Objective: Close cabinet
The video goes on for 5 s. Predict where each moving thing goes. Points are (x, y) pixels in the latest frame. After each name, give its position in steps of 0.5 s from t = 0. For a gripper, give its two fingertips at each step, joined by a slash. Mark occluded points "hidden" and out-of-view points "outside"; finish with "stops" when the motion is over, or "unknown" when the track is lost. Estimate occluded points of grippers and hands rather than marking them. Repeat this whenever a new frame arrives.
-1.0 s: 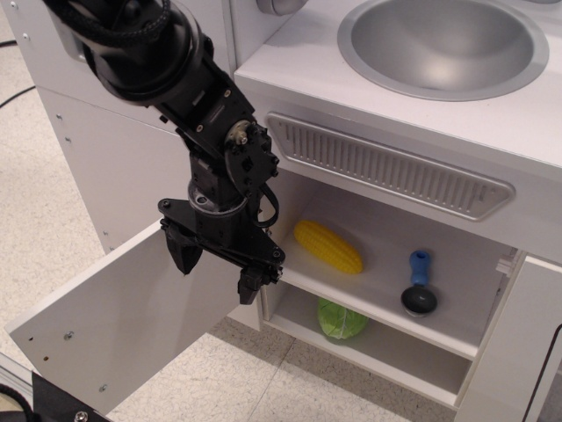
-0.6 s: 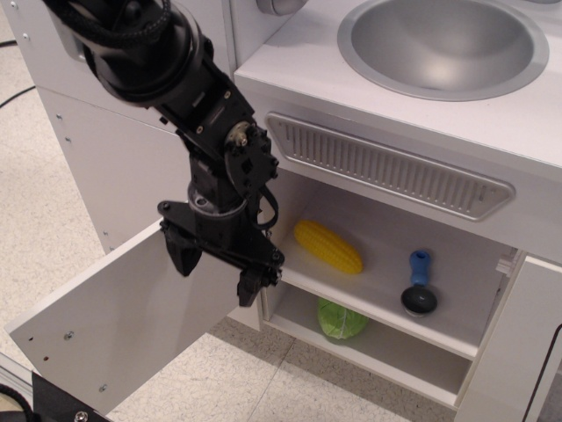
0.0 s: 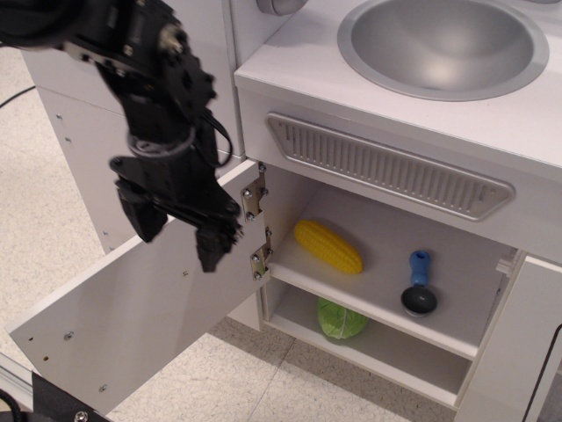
white cabinet door: (158, 293) (158, 293) (158, 293) (189, 318) (278, 332) (286, 330) (274, 332) (274, 332) (274, 332) (296, 326) (360, 296)
black robot gripper: (148, 243)/(208, 272) (99, 232)/(157, 259) (111, 250)/(167, 273) (156, 278)/(223, 309) (248, 289)/(315, 313) (226, 256)/(293, 278) (168, 248)/(230, 276) (125, 280)/(181, 311) (142, 318)/(198, 349) (198, 320)/(254, 347) (259, 301)/(317, 320)

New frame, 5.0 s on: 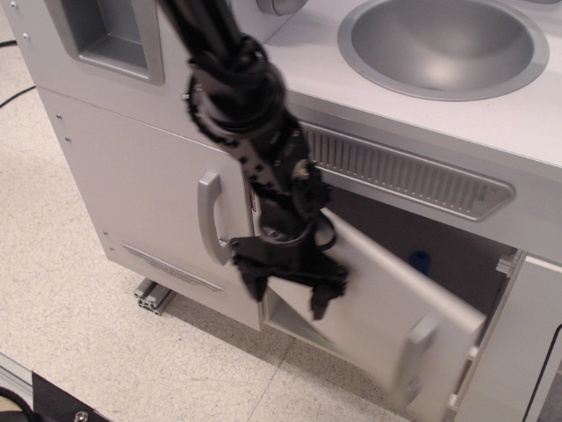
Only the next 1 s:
white cabinet door: (360, 296) (373, 266) (373, 265)
black robot gripper: (259, 301)/(317, 320) (290, 298)/(349, 314) (275, 309)/(334, 331)

